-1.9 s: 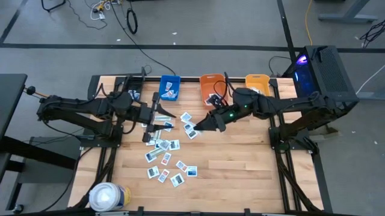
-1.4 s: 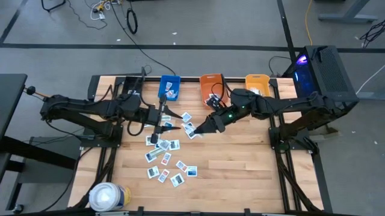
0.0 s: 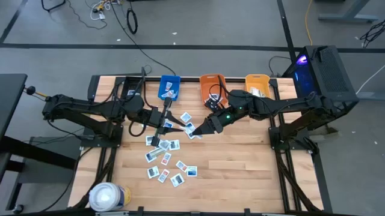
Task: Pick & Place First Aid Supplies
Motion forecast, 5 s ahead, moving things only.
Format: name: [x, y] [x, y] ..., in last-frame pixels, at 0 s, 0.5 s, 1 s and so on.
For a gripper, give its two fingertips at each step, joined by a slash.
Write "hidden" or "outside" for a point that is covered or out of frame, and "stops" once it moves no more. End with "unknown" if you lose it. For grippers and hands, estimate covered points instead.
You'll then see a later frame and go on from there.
white wrapped bandage strip: [192, 132] [193, 128] [191, 112] [196, 101] [200, 92] hidden hidden hidden [257, 96] stops
robot's left gripper: [186, 126]/[184, 130] [185, 113]/[183, 122] [168, 96]/[167, 107] [161, 91]/[161, 102] [160, 88]/[162, 98] [160, 88]/[162, 98] [160, 85]/[162, 96] [159, 84]/[162, 95] [160, 87]/[162, 97] stops
robot's right gripper: [193, 133]/[193, 133] [192, 129]/[192, 128] [192, 115]/[192, 114] [197, 100]/[197, 100] [203, 94]/[203, 94] [233, 87]/[233, 87] [255, 83]/[255, 83] [261, 92]/[261, 92] [254, 91]/[260, 89] [255, 90]/[264, 88] [260, 85]/[268, 84]

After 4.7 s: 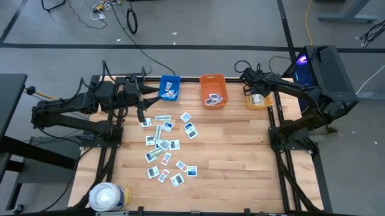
robot's left gripper: [160, 89]/[162, 97] [160, 89]/[162, 96] [160, 89]/[162, 96] [161, 91]/[162, 98] [162, 97]/[162, 104] [162, 97]/[162, 104] [162, 105]/[162, 112] [159, 109]/[160, 115] stops
robot's right gripper: [258, 88]/[266, 86] [258, 86]/[265, 85] [240, 90]/[245, 88] [222, 112]/[224, 107] [219, 136]/[220, 130] [216, 147]/[216, 140] [214, 147]/[214, 140] [208, 150]/[207, 139] [200, 156]/[198, 144] [197, 172]/[194, 159] [195, 179]/[191, 165]

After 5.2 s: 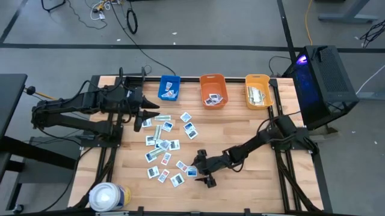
blue and white packet: [192, 171] [192, 171] [192, 171] [192, 170] [193, 171] [193, 171] [192, 166] [190, 139] [189, 112] [192, 102] [193, 101]
robot's left gripper: [160, 107]/[160, 114] [160, 107]/[160, 114] [160, 107]/[160, 114] [160, 107]/[160, 114] [160, 107]/[160, 114] [160, 107]/[160, 114] [160, 106]/[161, 113] [162, 104]/[162, 110] [169, 99]/[169, 105] [183, 103]/[183, 108] [189, 103]/[190, 108]
robot's right gripper: [195, 180]/[191, 166] [194, 178]/[193, 165] [194, 175]/[193, 166] [195, 173]/[194, 169] [193, 171]/[193, 168] [193, 170]/[193, 169] [192, 169]/[192, 169] [190, 144]/[190, 144] [192, 111]/[193, 111] [195, 101]/[196, 101] [198, 100]/[198, 99]

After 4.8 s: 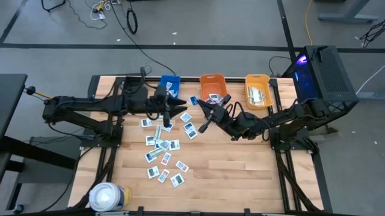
blue and white packet: [194, 101] [193, 101] [193, 102] [193, 102] [194, 102] [181, 93] [167, 83] [153, 79] hidden hidden hidden
robot's left gripper: [187, 102]/[188, 107] [191, 99]/[192, 104] [191, 98]/[192, 101] [192, 100]/[192, 101] [192, 100]/[192, 100] [183, 90]/[183, 90] [163, 80]/[163, 80] [152, 78]/[152, 78] [141, 79]/[141, 79] [135, 80]/[135, 80] [138, 87]/[138, 87]
robot's right gripper: [198, 100]/[198, 100] [197, 101]/[197, 101] [197, 101]/[197, 101] [196, 102]/[196, 101] [194, 105]/[200, 97] [200, 99]/[213, 90] [191, 115]/[199, 104] [199, 130]/[201, 124] [217, 116]/[217, 115] stops

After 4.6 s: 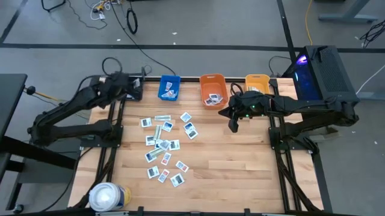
robot's left gripper: [135, 83]/[135, 83] [138, 88]/[138, 88] [133, 88]/[133, 88] [132, 88]/[132, 88] [130, 88]/[136, 89] [150, 93]/[154, 95] [166, 107]/[167, 110] [166, 108]/[167, 111] [165, 107]/[167, 110] stops
robot's right gripper: [219, 113]/[219, 113] [217, 112]/[217, 112] [217, 110]/[217, 110] [217, 109]/[217, 109] [217, 109]/[217, 109] [216, 110]/[216, 110] [206, 119]/[207, 116] [197, 134]/[197, 124] [193, 139]/[193, 127] [191, 145]/[191, 132] [187, 138]/[192, 127]

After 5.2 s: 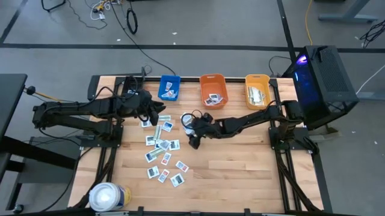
robot's left gripper: [164, 104]/[166, 107] [164, 102]/[166, 105] [162, 109]/[164, 113] [151, 106]/[152, 109] stops
robot's right gripper: [187, 134]/[193, 123] [185, 136]/[194, 126] [186, 137]/[195, 128] [183, 136]/[192, 128] [183, 137]/[193, 130] [185, 137]/[193, 131] [187, 137]/[191, 133] [189, 136]/[189, 136] [189, 135]/[189, 135] [186, 145]/[189, 142] [184, 150]/[192, 138]

